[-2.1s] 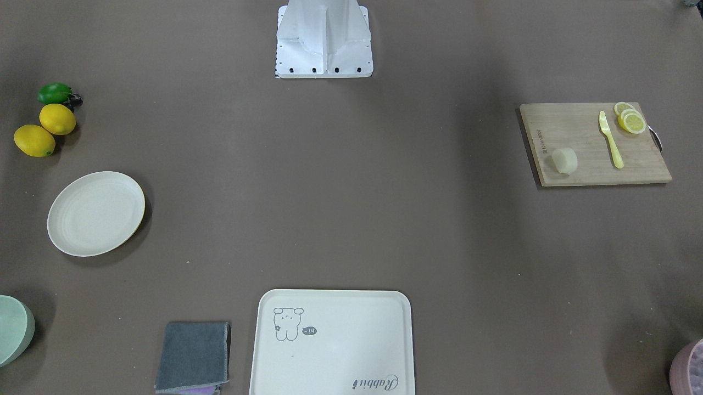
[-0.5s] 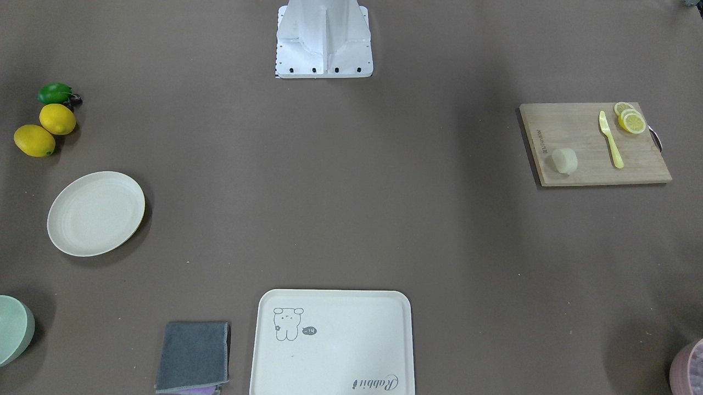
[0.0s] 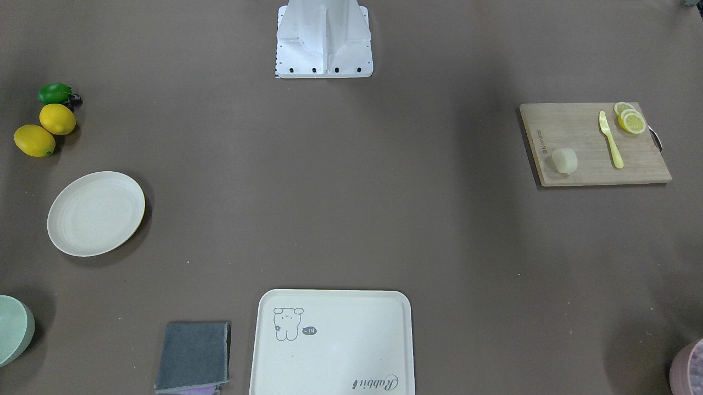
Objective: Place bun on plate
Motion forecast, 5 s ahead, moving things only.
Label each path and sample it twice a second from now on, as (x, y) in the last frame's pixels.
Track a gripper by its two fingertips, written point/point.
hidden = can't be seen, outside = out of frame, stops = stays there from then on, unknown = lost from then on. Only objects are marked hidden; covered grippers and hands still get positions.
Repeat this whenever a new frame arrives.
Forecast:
robot's left gripper: outside outside outside outside outside outside outside/(682, 148) outside/(673, 150) stops
robot's right gripper: outside outside outside outside outside outside outside (12, 213)/outside (38, 222)/outside (57, 220)/(17, 226) (62, 219)/(26, 224)

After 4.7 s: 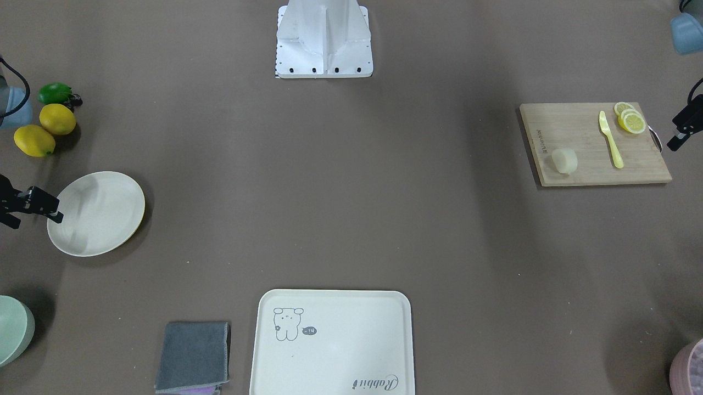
round white plate: (97, 214) (94, 215) (95, 216) (127, 215) (158, 214) (202, 209) (270, 199) (328, 190) stops
robot's left gripper: outside/(672, 150) outside/(672, 150) outside/(671, 150) outside/(670, 150) outside/(667, 151) (662, 167)/(626, 162) (618, 173)/(583, 170) (611, 173)/(577, 170) (604, 173)/(569, 170) (595, 171)/(561, 169) (599, 162)/(566, 160)
robot's right gripper: (60, 220)/(20, 225) (62, 219)/(27, 224) (51, 224)/(46, 225) (51, 225)/(49, 225) (67, 221)/(65, 221) (163, 214)/(161, 214) (250, 199)/(248, 199) (288, 186)/(286, 187) (293, 184)/(291, 185) (297, 185)/(286, 185) (304, 182)/(268, 185)

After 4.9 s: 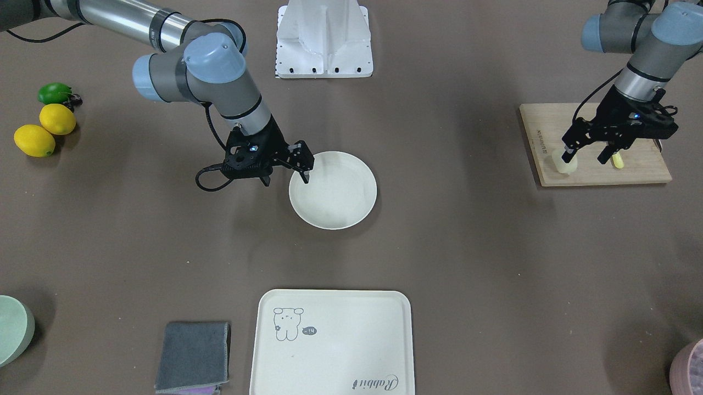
pale bun: (564, 160) (564, 160) (564, 160) (565, 163) (567, 165) (564, 168) (512, 185) (457, 198) (389, 184) (371, 183) (353, 182)
robot's left gripper: (599, 163)/(566, 162) (594, 156)/(560, 155) (584, 155)/(555, 154) (575, 158)/(560, 157) (570, 160)/(559, 160) (572, 164)/(563, 164) (539, 191)/(529, 191) (463, 193)/(453, 192) (394, 179)/(383, 179) (352, 179)/(341, 178) (343, 180)/(333, 179)
robot's right gripper: (304, 182)/(272, 185) (292, 186)/(253, 189) (284, 188)/(244, 191) (262, 192)/(221, 195) (194, 198)/(148, 198) (62, 203)/(5, 206) outside outside outside stops

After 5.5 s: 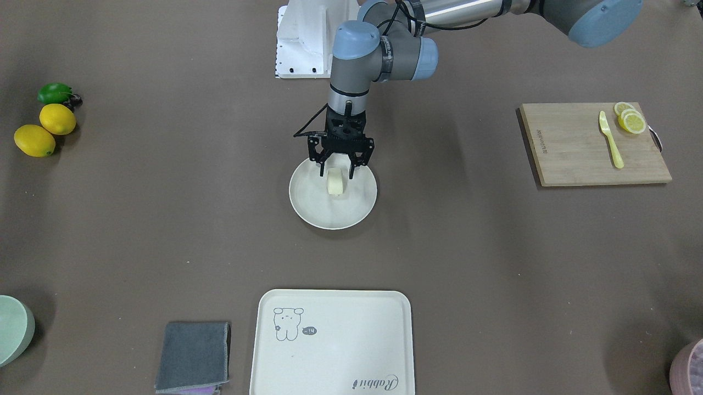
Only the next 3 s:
robot's left gripper: (347, 177)/(326, 175) (376, 184)/(335, 180) (468, 222)/(421, 219) (591, 239)/(541, 240) outside/(687, 225) outside outside

